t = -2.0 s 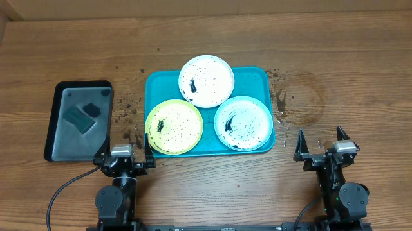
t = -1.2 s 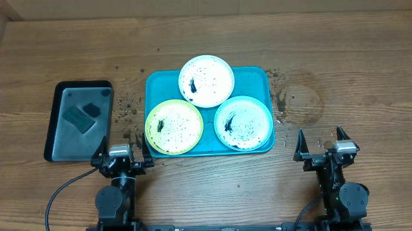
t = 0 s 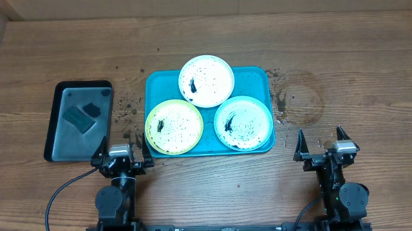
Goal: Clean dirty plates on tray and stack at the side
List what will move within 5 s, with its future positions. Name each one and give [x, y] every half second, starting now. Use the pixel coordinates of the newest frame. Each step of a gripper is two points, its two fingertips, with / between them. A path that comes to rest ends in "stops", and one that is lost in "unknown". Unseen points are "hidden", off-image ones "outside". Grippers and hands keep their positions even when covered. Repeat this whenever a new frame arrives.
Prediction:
robot's left gripper: [107, 137]/[142, 134] [107, 137]/[142, 134] [107, 137]/[142, 134] [107, 137]/[142, 134] [107, 137]/[142, 134] [107, 137]/[142, 134] [107, 137]/[142, 134] [111, 136]/[146, 134] [120, 126]/[156, 132] [93, 119]/[138, 124] [90, 89]/[132, 91]

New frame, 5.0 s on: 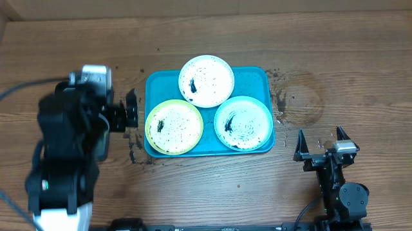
robot's left gripper: [90, 89]/[132, 91] [72, 99]/[106, 87] [61, 118]/[93, 99] [54, 113]/[83, 93] [54, 127]/[78, 105] [73, 130]/[93, 109] [84, 127]/[91, 120] [75, 128]/[95, 108] [65, 121]/[83, 105] [69, 132]/[90, 113] [89, 132]/[95, 126]

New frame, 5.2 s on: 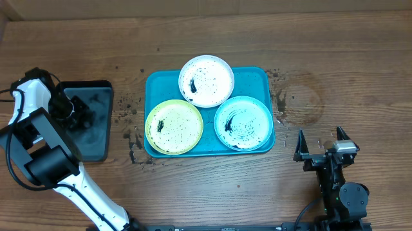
dark green sponge: [80, 120] [80, 118] [73, 114] [65, 109] [69, 111] [80, 116] [100, 103] [152, 100] [182, 122] [179, 126] [180, 127]
robot's left gripper: [89, 127]/[92, 123] [70, 124]/[85, 112] [80, 125]/[80, 125] [62, 107]/[62, 107] [77, 125]/[78, 125] [78, 114]/[78, 114] [81, 93]/[81, 93] [172, 99]/[173, 99] [184, 123]/[185, 123] [164, 119]/[179, 117] [119, 73]/[148, 58]

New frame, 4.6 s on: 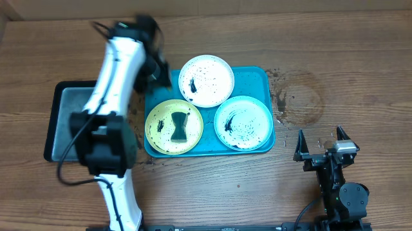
dark green sponge: [180, 127] [180, 127] [180, 127] [180, 127] [180, 127] [180, 127] [180, 127] [180, 127] [180, 127] [180, 128] [171, 123]
robot's left gripper: [154, 95]/[170, 92] [119, 74]/[147, 58] [119, 76]/[148, 60] [120, 78]/[148, 62] [124, 80]/[153, 64] [128, 81]/[158, 66] [128, 78]/[158, 64] [134, 78]/[164, 67] [165, 111]/[177, 108] [176, 124]/[186, 122] [177, 129]/[181, 128]
robot's right gripper: [301, 130]/[337, 127] [302, 128]/[339, 124] [312, 148]/[363, 129] [276, 82]/[309, 52] [248, 71]/[274, 75] [202, 104]/[214, 102] [195, 120]/[207, 119] [197, 126]/[205, 126] stops

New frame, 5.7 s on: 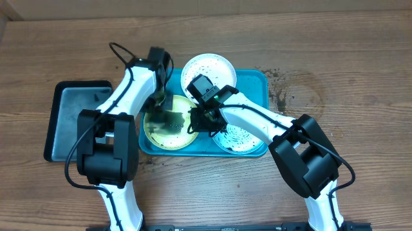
dark green sponge: [158, 115] [178, 126] [144, 99] [115, 101] [86, 103] [86, 103] [86, 103] [86, 103] [86, 103] [86, 103] [93, 100]
yellow plate: [172, 123] [171, 125] [173, 126] [173, 106] [172, 87] [176, 85] [169, 85] [207, 62] [296, 78] [311, 94] [310, 96]
robot's left gripper: [158, 112]/[158, 112] [175, 120]/[176, 120] [140, 97]/[140, 97] [80, 98]/[80, 98] [81, 99]/[81, 99] [81, 99]/[81, 99] [81, 99]/[81, 99] [81, 99]/[81, 99] [81, 98]/[81, 98] [81, 98]/[81, 98] [88, 94]/[88, 93]
robot's right gripper: [199, 127]/[201, 127] [200, 127]/[201, 126] [202, 126]/[202, 126] [206, 74]/[206, 74] [186, 74]/[186, 73] [186, 70]/[186, 70] [186, 71]/[186, 71] [216, 57]/[216, 57] [345, 87]/[345, 87] [317, 90]/[329, 97] [244, 64]/[259, 67]

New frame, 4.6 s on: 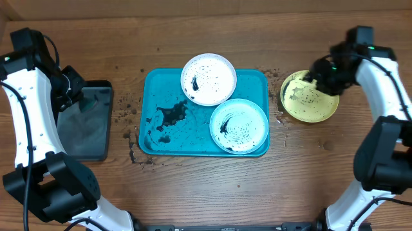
dark green sponge: [86, 103] [94, 99] [103, 95] [120, 91] [155, 93] [175, 104] [171, 106] [180, 102] [154, 101] [100, 83] [73, 89]
white plate: [209, 80] [206, 80] [204, 80] [191, 91] [174, 106] [173, 103] [173, 103] [174, 103] [174, 103] [181, 84] [165, 71]
robot's left gripper: [81, 98]/[81, 98] [92, 91]/[92, 91] [103, 87]/[104, 87] [111, 85]/[111, 85] [155, 87]/[155, 87] [181, 100]/[181, 100] [151, 105]/[152, 105] [184, 93]/[184, 93] [145, 103]/[146, 103] [99, 69]/[99, 69] [67, 85]/[67, 85]
robot's right gripper: [301, 79]/[313, 86] [238, 64]/[254, 66] [224, 73]/[237, 73] [216, 89]/[216, 88] [202, 101]/[202, 101] [202, 102]/[202, 102] [202, 102]/[202, 102] [203, 101]/[203, 101] [201, 102]/[201, 102] [211, 79]/[211, 79] [186, 59]/[186, 59]

